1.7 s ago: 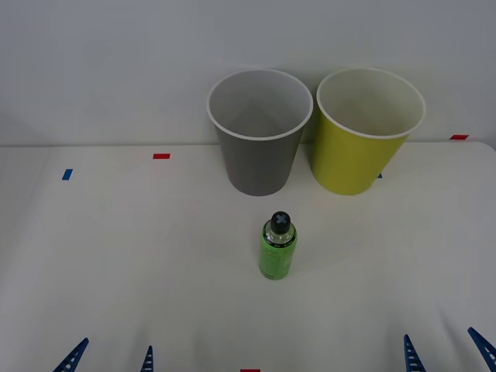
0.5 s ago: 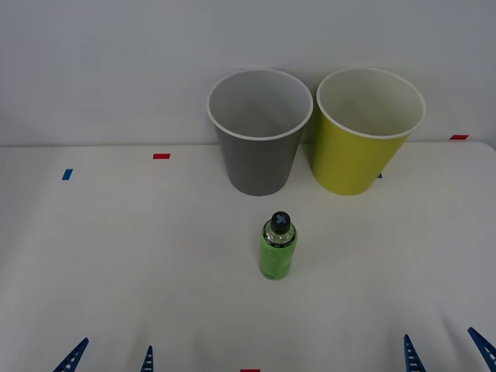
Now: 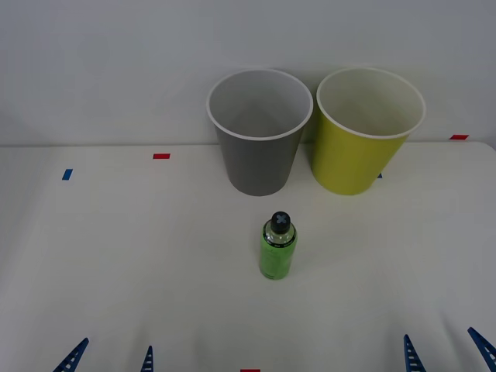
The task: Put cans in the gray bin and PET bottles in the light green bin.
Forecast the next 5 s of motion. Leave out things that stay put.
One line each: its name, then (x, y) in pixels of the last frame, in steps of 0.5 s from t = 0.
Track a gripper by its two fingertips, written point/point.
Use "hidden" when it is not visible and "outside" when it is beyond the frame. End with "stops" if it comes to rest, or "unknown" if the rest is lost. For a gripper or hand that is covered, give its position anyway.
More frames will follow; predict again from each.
robot's left gripper: (148, 350)/(89, 342) (148, 350)/(89, 342) (148, 350)/(89, 342) (148, 350)/(89, 342) (148, 350)/(89, 342) (157, 340)/(100, 325) (193, 318)/(142, 290) (234, 303)/(188, 268) (261, 288)/(217, 253) (281, 273)/(236, 240) (297, 264)/(252, 231)

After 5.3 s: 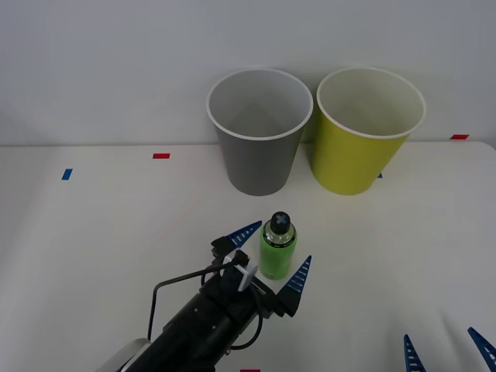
green PET bottle with black cap: (277, 247) (277, 247) (277, 247) (277, 248) (275, 240) (262, 215) (247, 188) (262, 128) (318, 57) (347, 36) (372, 22)
robot's left gripper: (308, 258)/(263, 225) (315, 250)/(270, 218) (303, 241)/(274, 221) (293, 234)/(284, 228) (291, 236)/(282, 229) (272, 214)/(264, 207) (258, 188)/(248, 180) (277, 132)/(265, 123) (331, 62)/(319, 54) (384, 12)/(370, 6) outside

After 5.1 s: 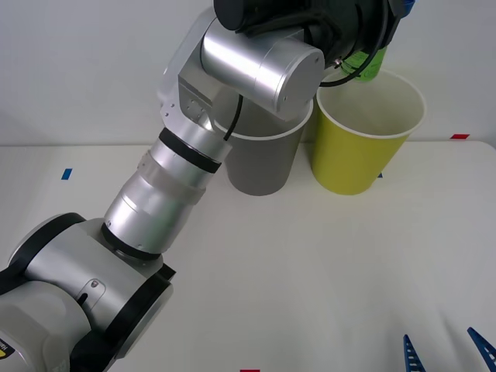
green PET bottle with black cap: (378, 18) (390, 30) (394, 37) (375, 76) (355, 116) (347, 126) stops
robot's left gripper: outside (407, 16)/(394, 13) (413, 24)/(400, 20) (408, 30)/(397, 25) (437, 28)/(387, 10) (461, 25)/(406, 2) (378, 66)/(326, 45) (266, 115)/(222, 98) (216, 177)/(171, 163) (192, 207)/(148, 197) (169, 200)/(124, 193)

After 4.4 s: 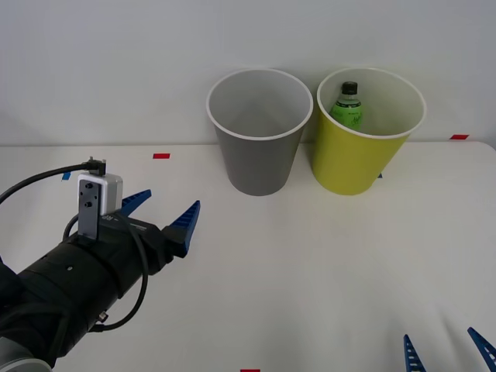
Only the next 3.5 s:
robot's left gripper: (196, 204)/(152, 194) (173, 198)/(128, 190) (161, 245)/(118, 238) (145, 301)/(97, 292) (127, 354)/(76, 346) (127, 367)/(62, 360) outside/(66, 366) outside/(66, 366)

